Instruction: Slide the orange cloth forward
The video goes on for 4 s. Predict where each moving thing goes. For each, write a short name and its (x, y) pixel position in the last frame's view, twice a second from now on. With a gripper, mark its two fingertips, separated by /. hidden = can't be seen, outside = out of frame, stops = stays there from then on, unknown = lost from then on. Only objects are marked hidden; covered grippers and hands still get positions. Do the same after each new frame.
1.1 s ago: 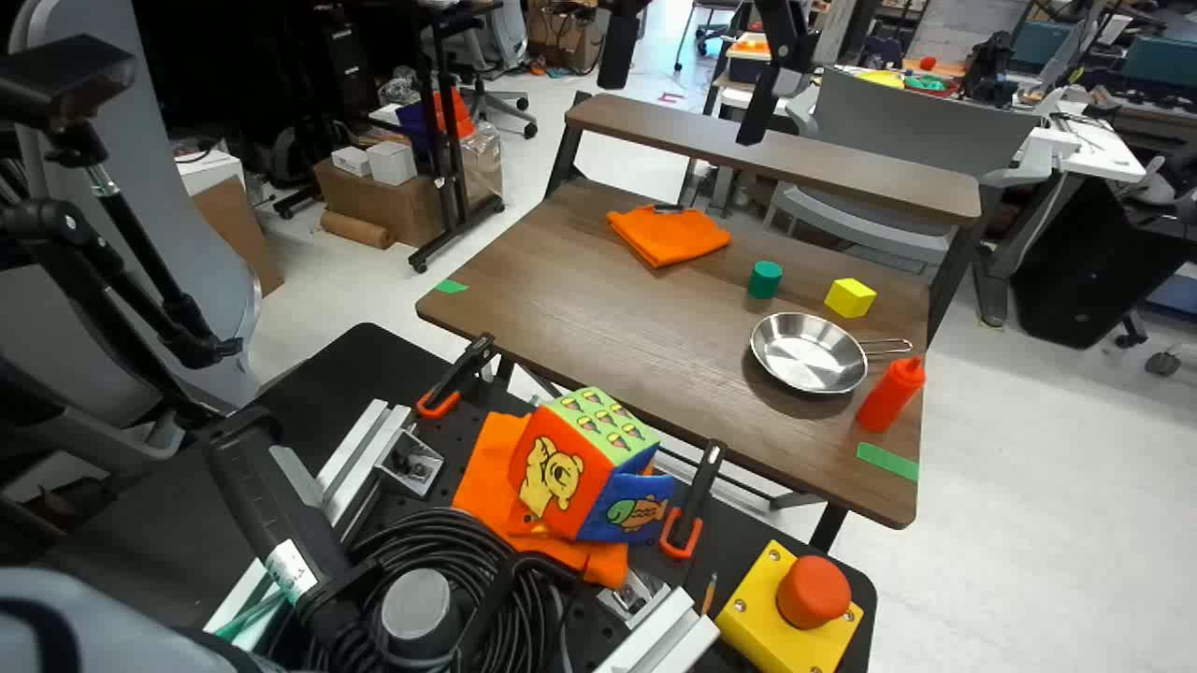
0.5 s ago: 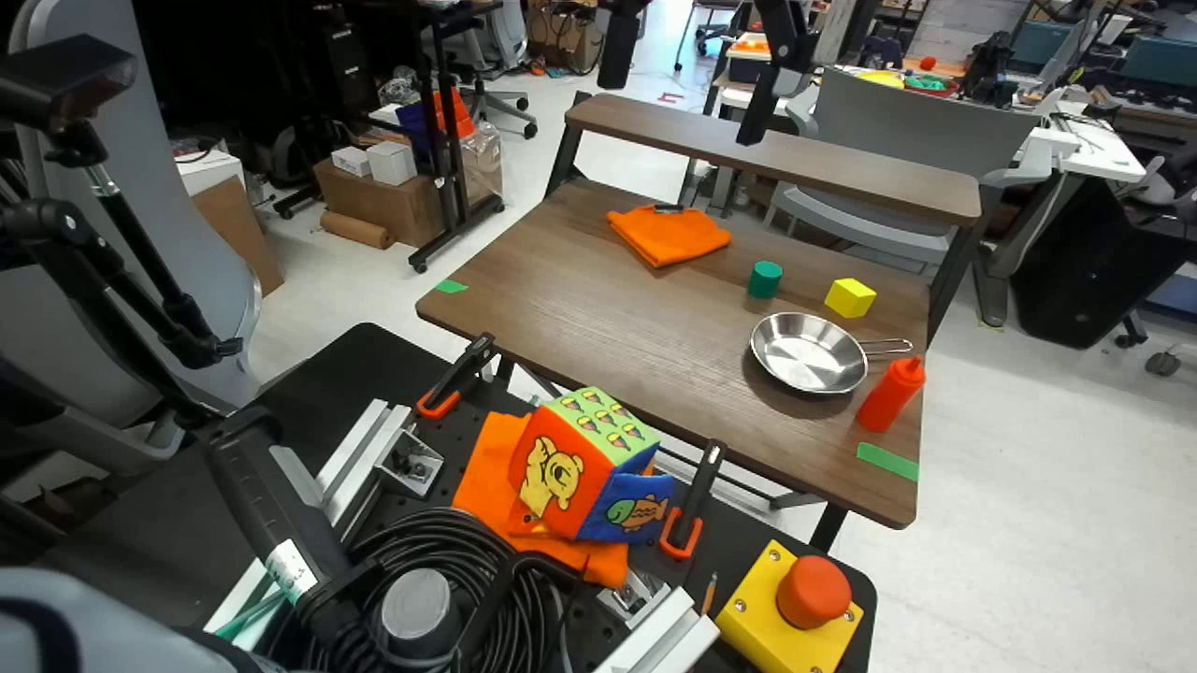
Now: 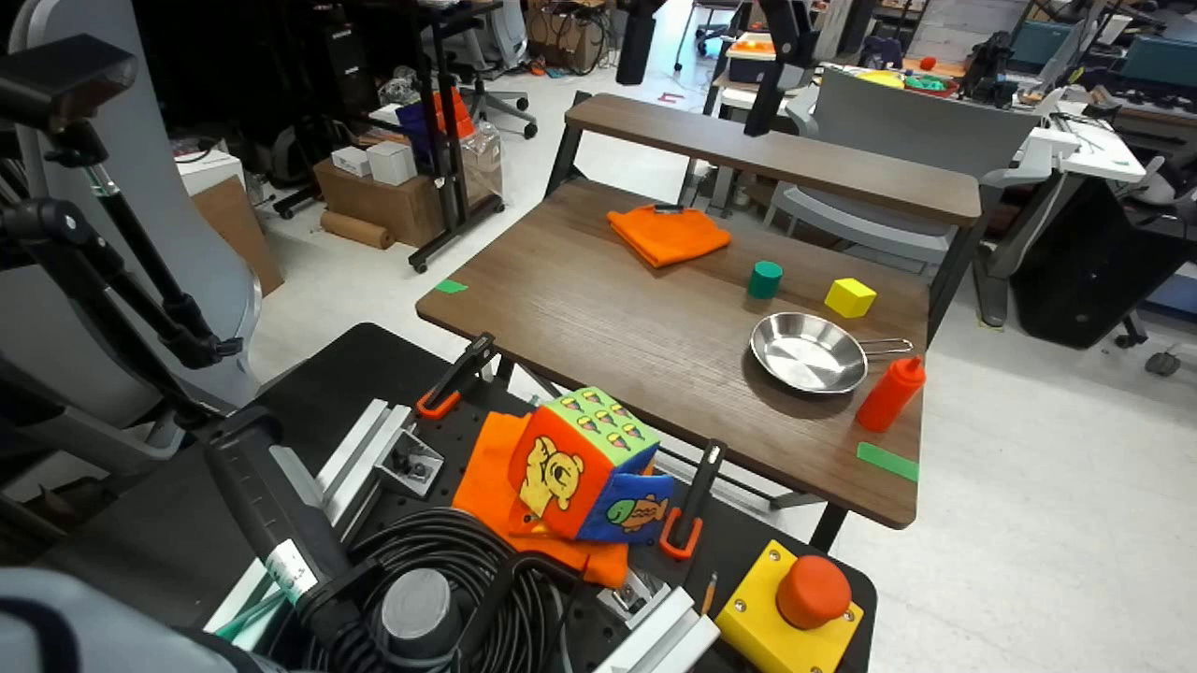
orange cloth: (668, 236) (668, 236) (668, 236) (667, 236) (664, 238) (660, 240) (652, 247) (632, 272) (618, 302)
gripper: (756, 132)/(639, 88) (777, 123)/(696, 93) (743, 150)/(686, 126) (720, 184)/(673, 164) (709, 226)/(666, 208) (687, 251)/(644, 234) (674, 272)/(627, 257) (662, 296)/(610, 281) (650, 329)/(592, 316)

